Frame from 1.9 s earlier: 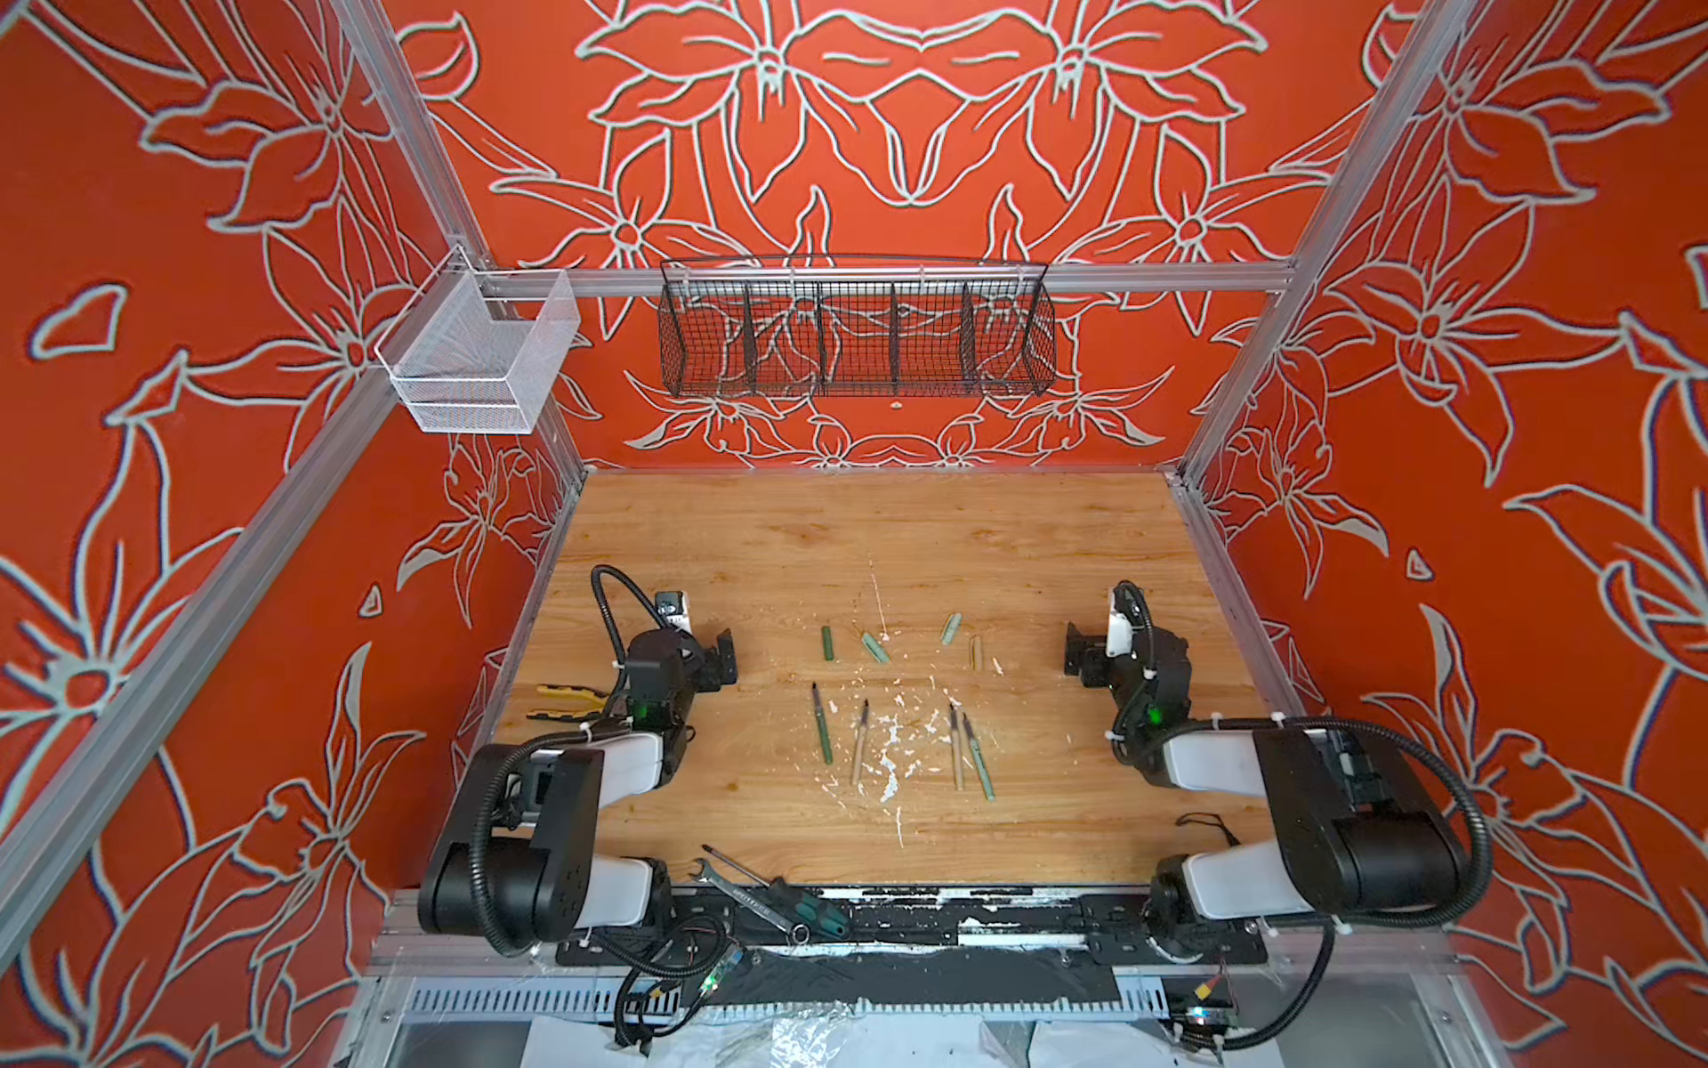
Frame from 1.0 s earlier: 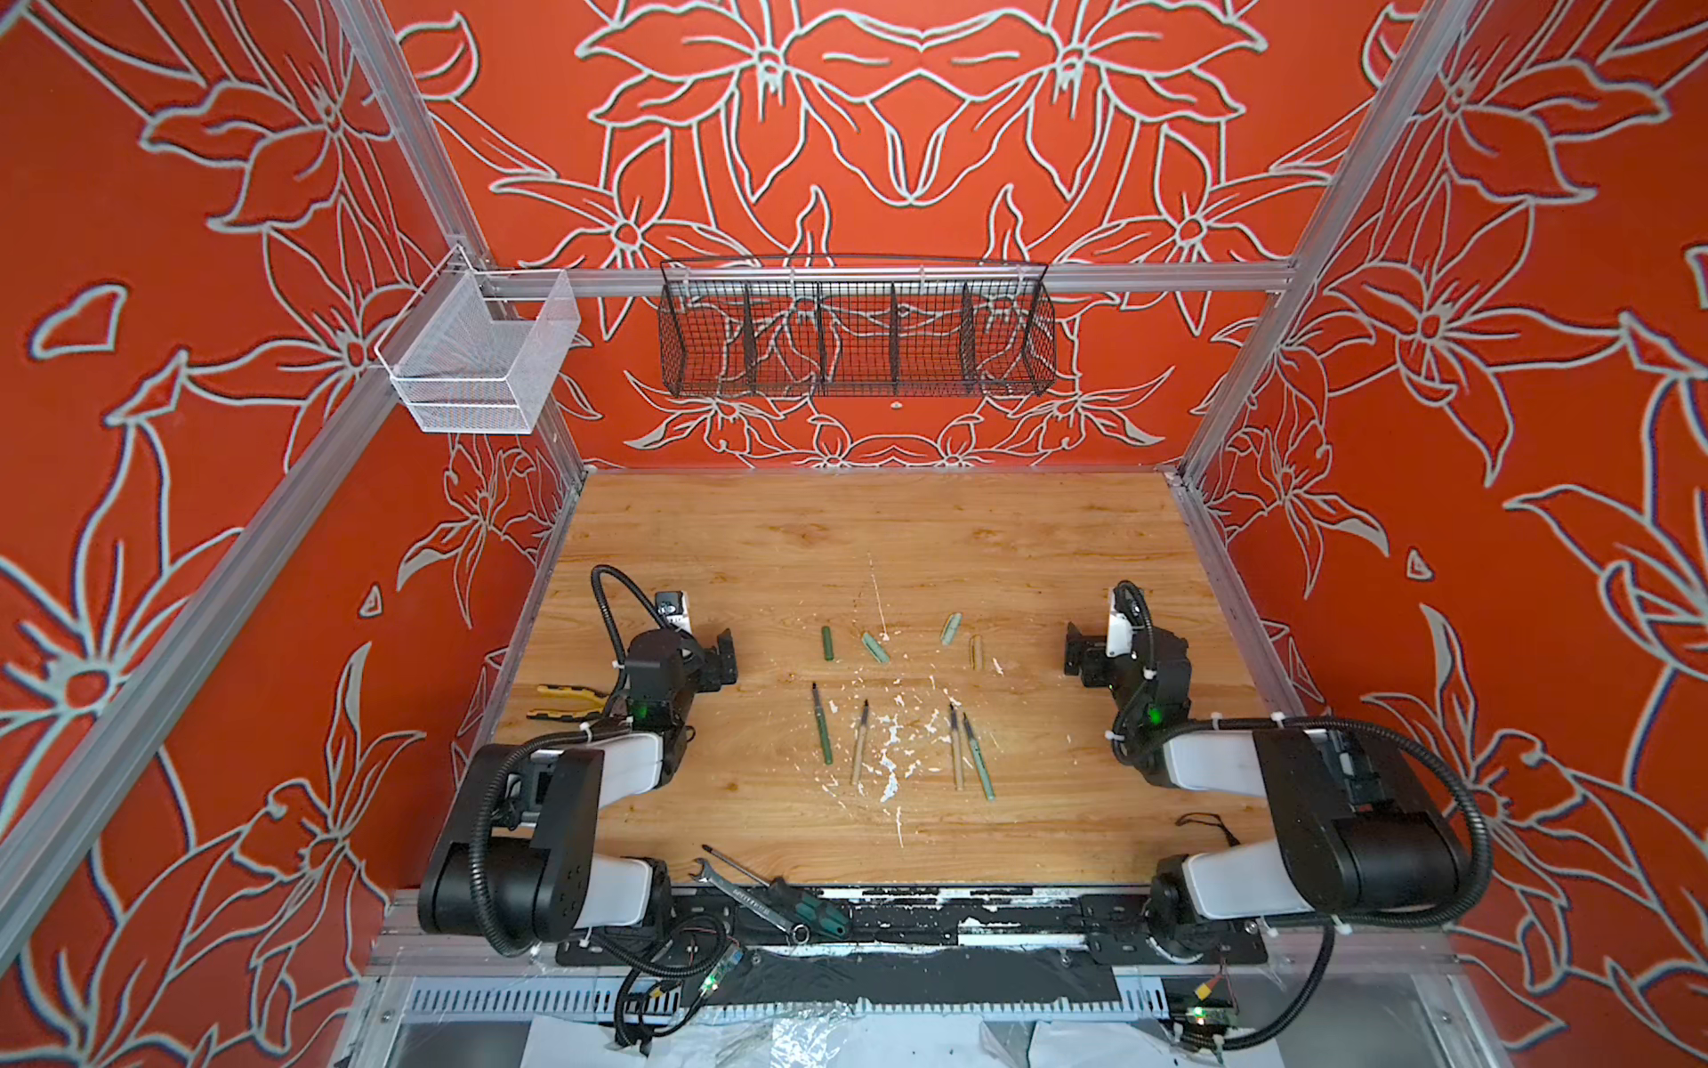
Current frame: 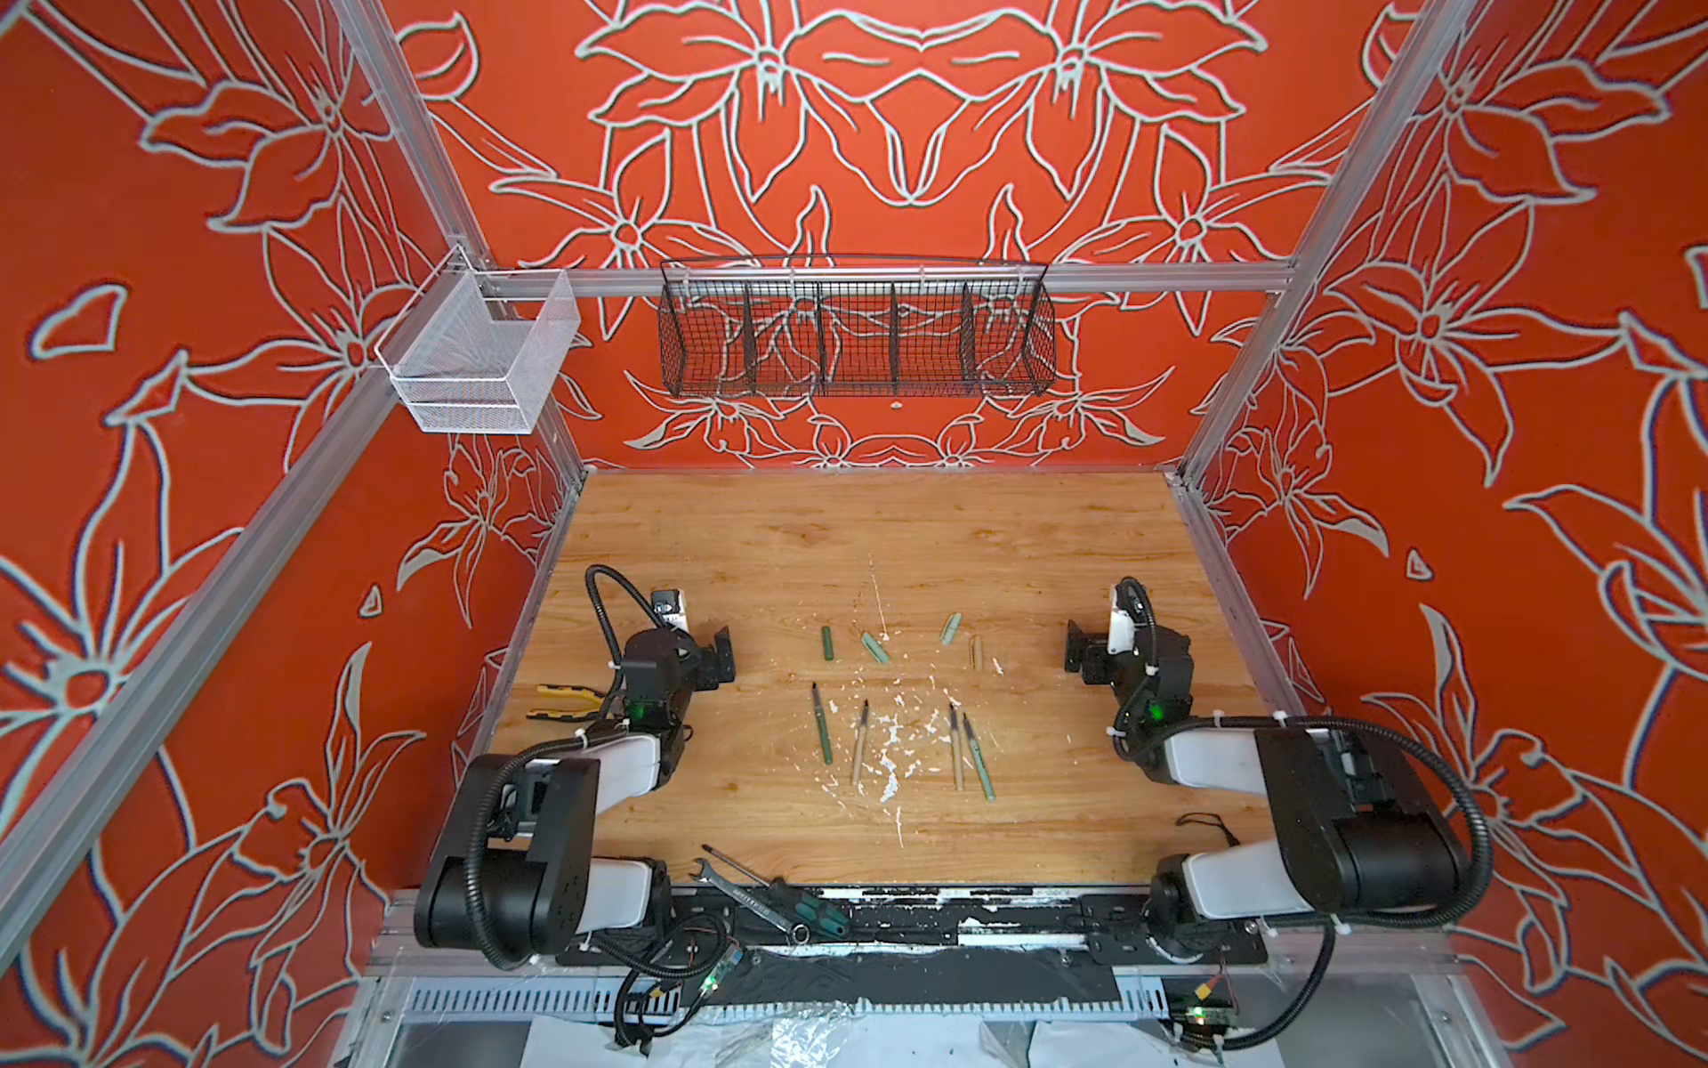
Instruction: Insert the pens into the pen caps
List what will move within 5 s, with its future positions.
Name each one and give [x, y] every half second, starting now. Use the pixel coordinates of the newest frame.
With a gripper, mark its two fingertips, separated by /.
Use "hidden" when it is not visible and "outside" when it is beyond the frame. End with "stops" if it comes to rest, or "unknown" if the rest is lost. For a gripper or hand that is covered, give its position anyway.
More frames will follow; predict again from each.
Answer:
light green pen: [977, 753] [977, 753] [977, 753] [977, 753] [977, 753] [977, 753] [982, 735] [990, 713] [980, 687] [960, 670] [941, 652]
left gripper: [710, 635]/[726, 627] [706, 593]/[718, 599] [714, 547]/[728, 566] [737, 561]/[753, 582] [746, 566]/[762, 587] [754, 566]/[772, 587] [809, 608]/[828, 627] [876, 661]/[895, 676] [921, 691]/[940, 705] [930, 684]/[947, 697] [938, 677]/[954, 690]
right gripper: [1070, 622]/[1086, 633] [1044, 599]/[1052, 591] [992, 651]/[997, 632] [977, 729]/[980, 708] [968, 753]/[981, 741] [962, 753]/[982, 745] [969, 732]/[985, 723] [980, 706]/[988, 696] [970, 676]/[974, 665] [952, 662]/[955, 653] [935, 649]/[935, 641]

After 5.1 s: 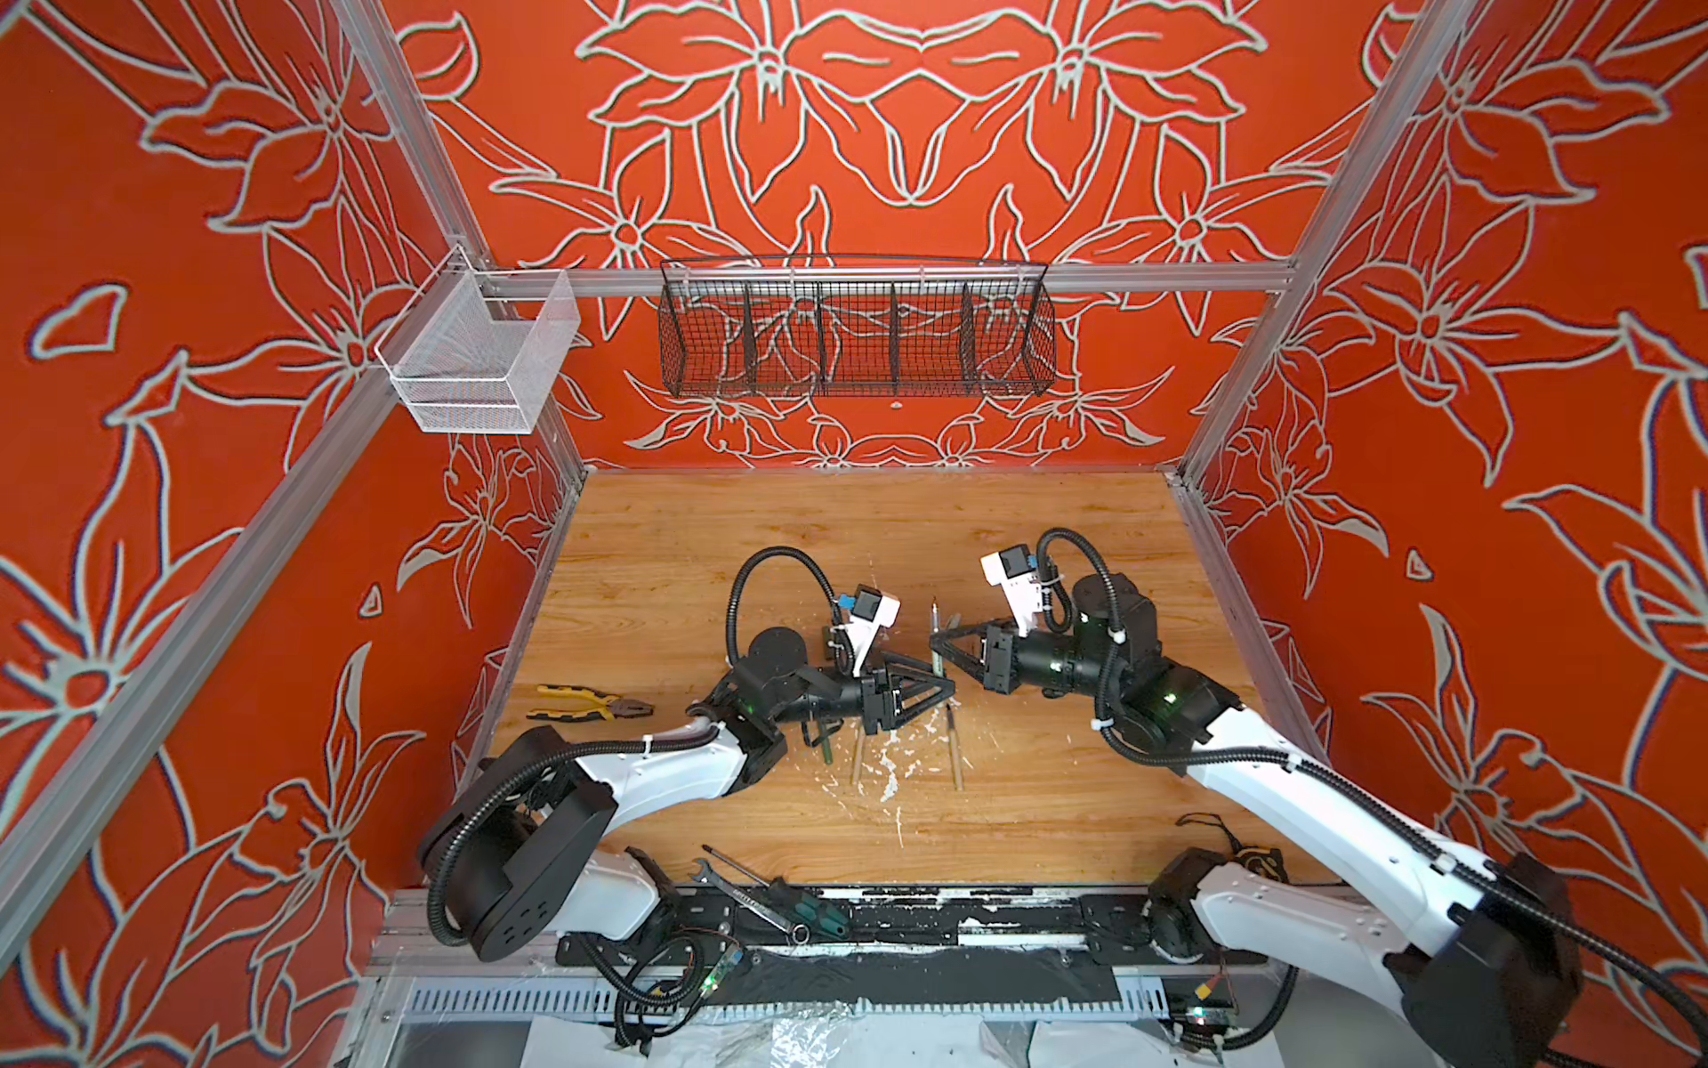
light green pen: [937, 649] [937, 649] [937, 651] [934, 657] [871, 640] [832, 645] stops
left gripper: [939, 676]/[955, 689] [942, 673]/[955, 686] [942, 673]/[953, 686] [931, 681]/[937, 689] [874, 664]/[881, 672] [837, 669]/[845, 677] stops
right gripper: [931, 646]/[931, 638] [929, 643]/[931, 635] [931, 643]/[931, 635] [929, 651]/[934, 641] [959, 644]/[963, 631] [971, 645]/[980, 636] stops

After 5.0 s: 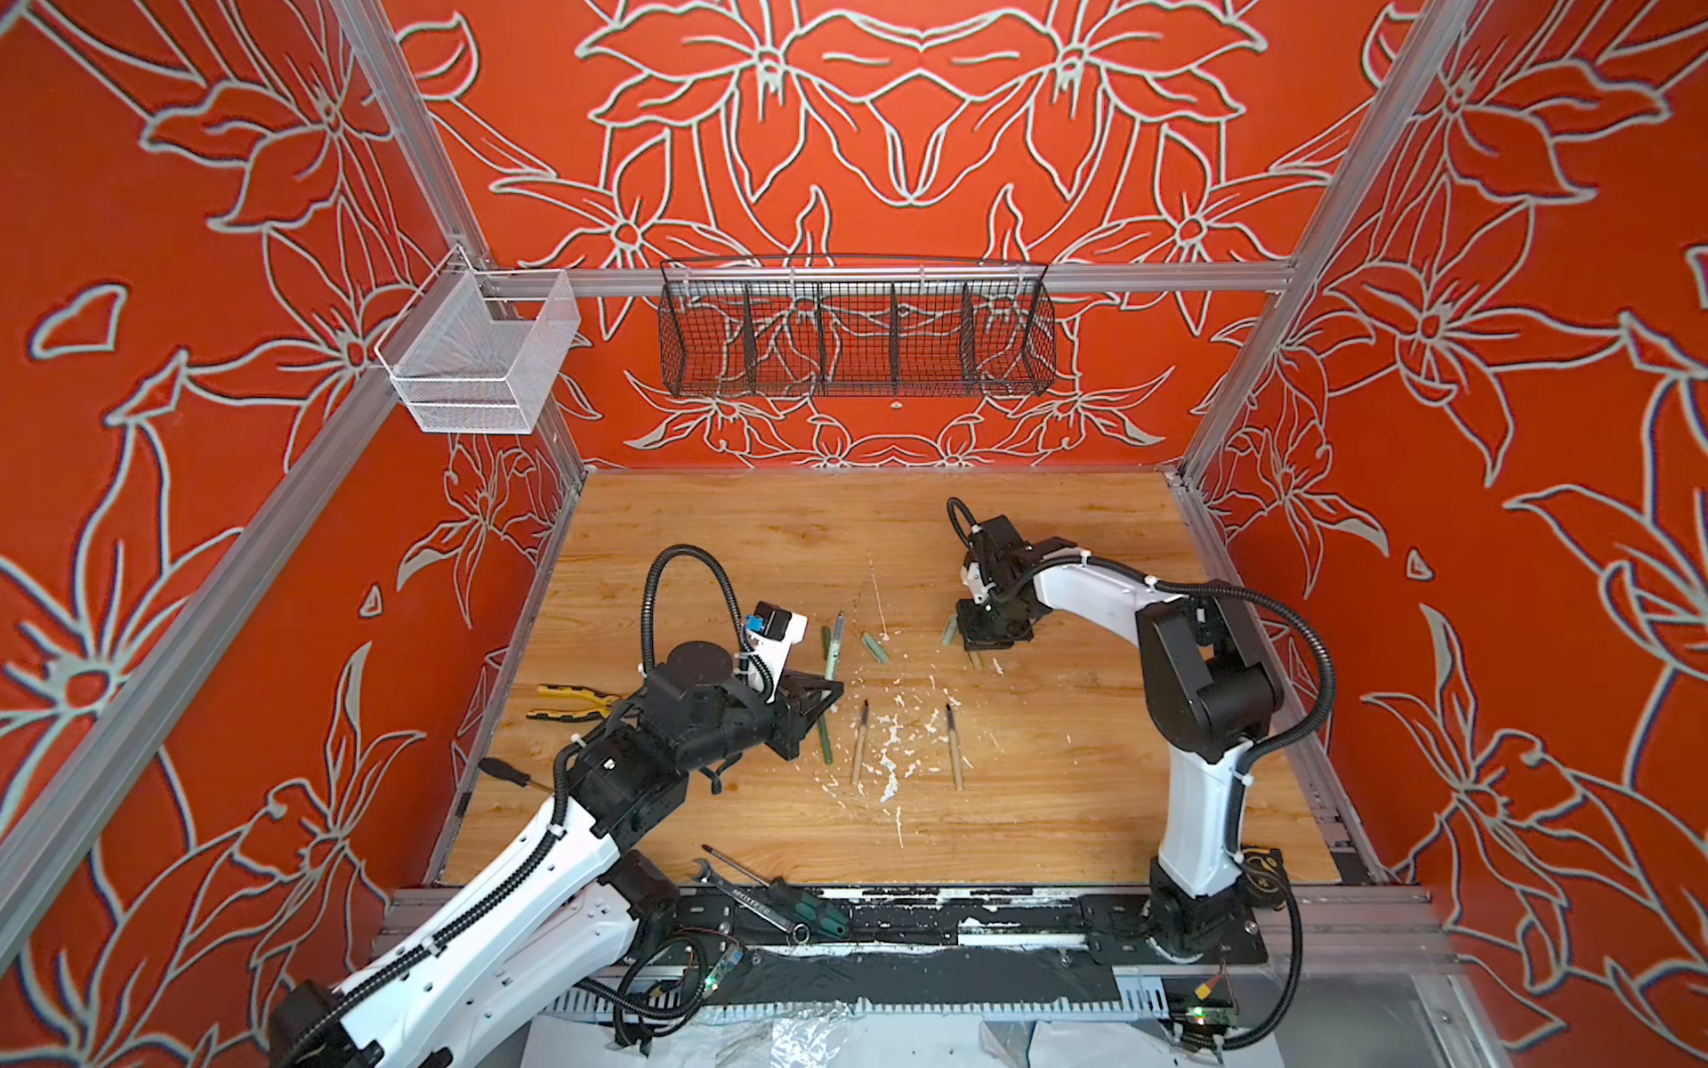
light green pen: [833, 657] [833, 657] [842, 664] [851, 673] [869, 680] [882, 682] [900, 687] stops
tan pen cap: [977, 654] [977, 654] [977, 654] [977, 654] [962, 639] [947, 606] [930, 604] [917, 603] stops
left gripper: [838, 681]/[843, 689] [838, 681]/[843, 689] [845, 688]/[852, 696] [857, 697]/[862, 705] [869, 707]/[877, 715] [882, 706]/[890, 716] [902, 711]/[910, 720] stops
right gripper: [963, 649]/[982, 646] [966, 646]/[985, 643] [968, 651]/[983, 648] [969, 654]/[982, 651] [956, 637]/[962, 629] [941, 602]/[947, 594] [925, 597]/[930, 589] [913, 595]/[919, 587] stops

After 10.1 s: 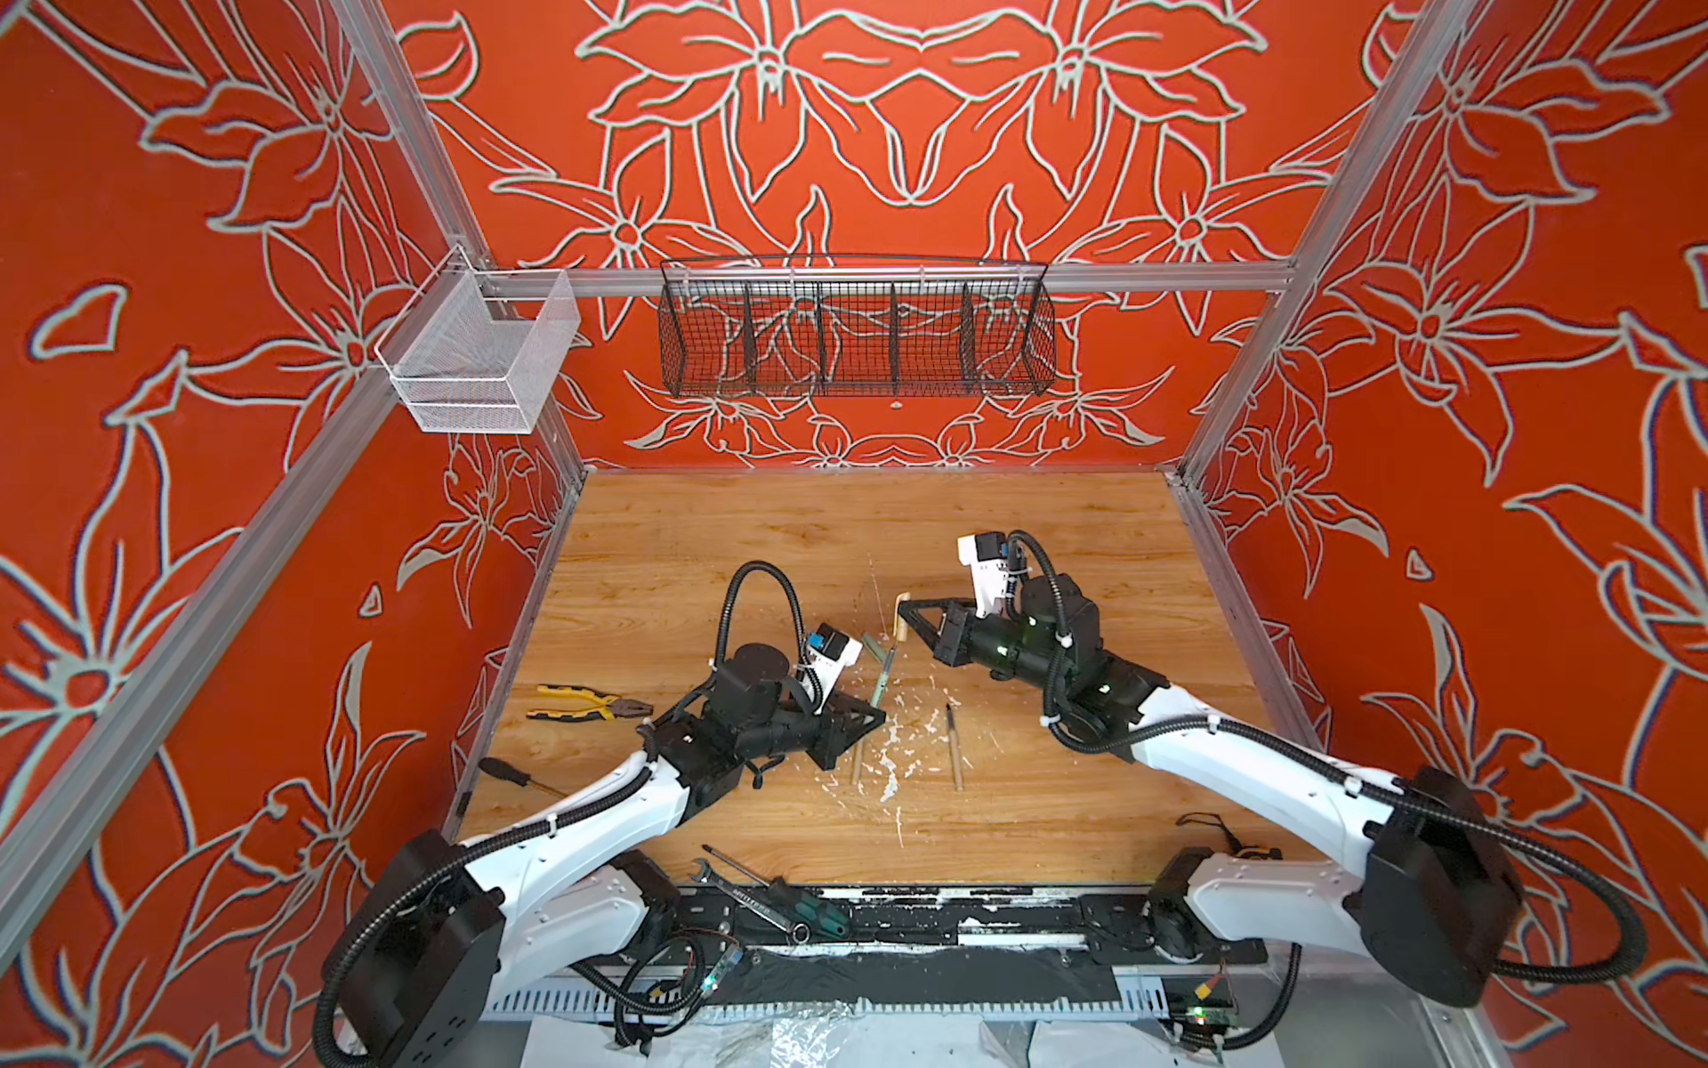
light green pen: [881, 684] [877, 681] [873, 679] [872, 676] [870, 676] [867, 677] [865, 666] [861, 651] [859, 646] [868, 659] [879, 674]
tan pen cap: [899, 617] [896, 619] [892, 622] [888, 622] [886, 621] [884, 628] [875, 630] [868, 611] [865, 606] [875, 619] [888, 634]
left gripper: [878, 708]/[886, 718] [877, 705]/[884, 716] [876, 703]/[881, 713] [873, 702]/[880, 710] [872, 700]/[878, 709] [870, 701]/[875, 711] [868, 690]/[874, 698] [864, 676]/[872, 684] [863, 670]/[871, 678] [872, 684]/[878, 693] [881, 698]/[887, 708]
right gripper: [897, 609]/[902, 601] [893, 611]/[899, 603] [889, 614]/[895, 606] [888, 613]/[893, 605] [884, 610]/[889, 602] [884, 620]/[889, 612] [880, 635]/[885, 626] [892, 649]/[897, 638] [906, 658]/[929, 637] [931, 659]/[964, 627] [915, 657]/[940, 631]

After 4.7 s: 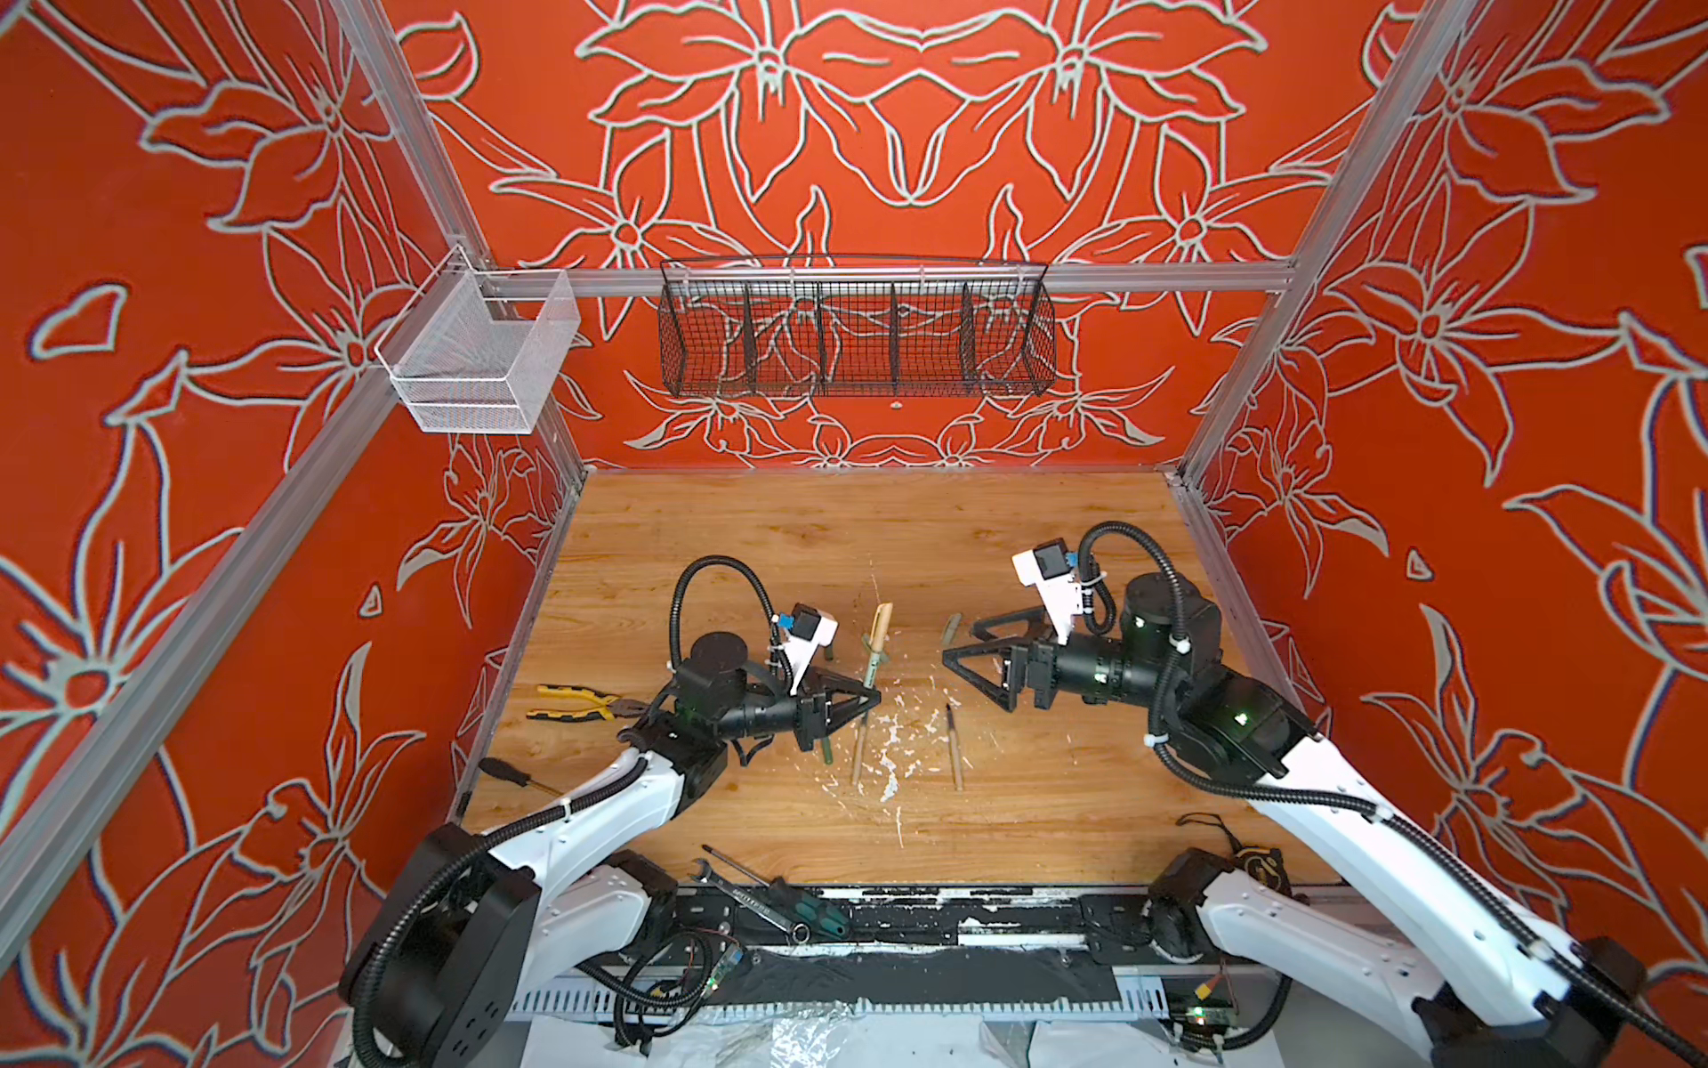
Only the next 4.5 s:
light green pen: [873, 665] [882, 678] [888, 685] [891, 682] [891, 681] [890, 682] [887, 694] stops
tan pen cap: [881, 625] [892, 638] [900, 645] [902, 644] [902, 643] [900, 645] [898, 657] stops
left gripper: [875, 689]/[881, 700] [884, 702]/[890, 713] [888, 709]/[896, 718] [891, 704]/[899, 714] [891, 704]/[899, 715] [890, 705]/[898, 716] [887, 714]/[895, 726] [885, 721]/[891, 734] [882, 721]/[889, 734] [882, 700]/[889, 716]
right gripper: [942, 659]/[974, 625] [902, 655]/[923, 634] [885, 643]/[904, 625] [881, 637]/[900, 620] [879, 637]/[898, 621] [876, 638]/[895, 622] [874, 647]/[891, 633] stops

